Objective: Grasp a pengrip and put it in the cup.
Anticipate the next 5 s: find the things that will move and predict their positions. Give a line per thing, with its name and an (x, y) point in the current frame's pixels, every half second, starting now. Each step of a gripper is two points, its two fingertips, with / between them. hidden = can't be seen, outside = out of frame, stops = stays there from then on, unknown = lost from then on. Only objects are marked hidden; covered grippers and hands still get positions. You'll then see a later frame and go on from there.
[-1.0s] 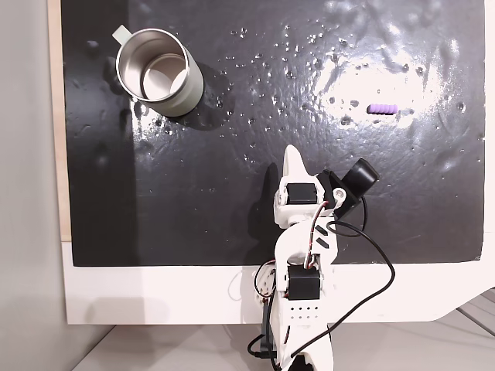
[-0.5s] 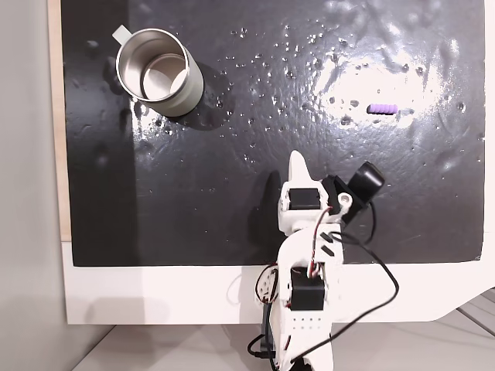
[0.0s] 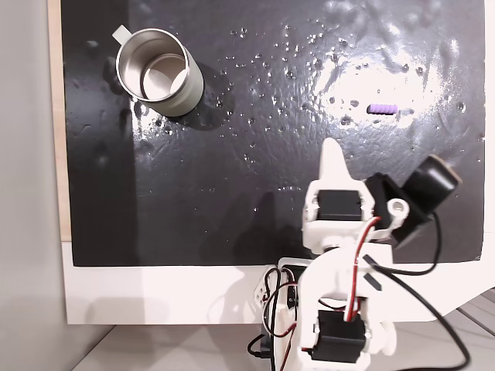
purple pen grip: (383, 109) (383, 109) (383, 109) (383, 109) (383, 113) (383, 116) (390, 106) (399, 93) (338, 67) (271, 46) hidden
gripper: (332, 140)/(333, 139) (386, 139)/(394, 116) (416, 129)/(425, 100) (391, 122)/(396, 97) (388, 129)/(393, 106) (392, 122)/(393, 112) (401, 117)/(402, 116) (443, 93)/(443, 92) (352, 64)/(353, 63) (230, 39)/(230, 38) (150, 50)/(149, 49)

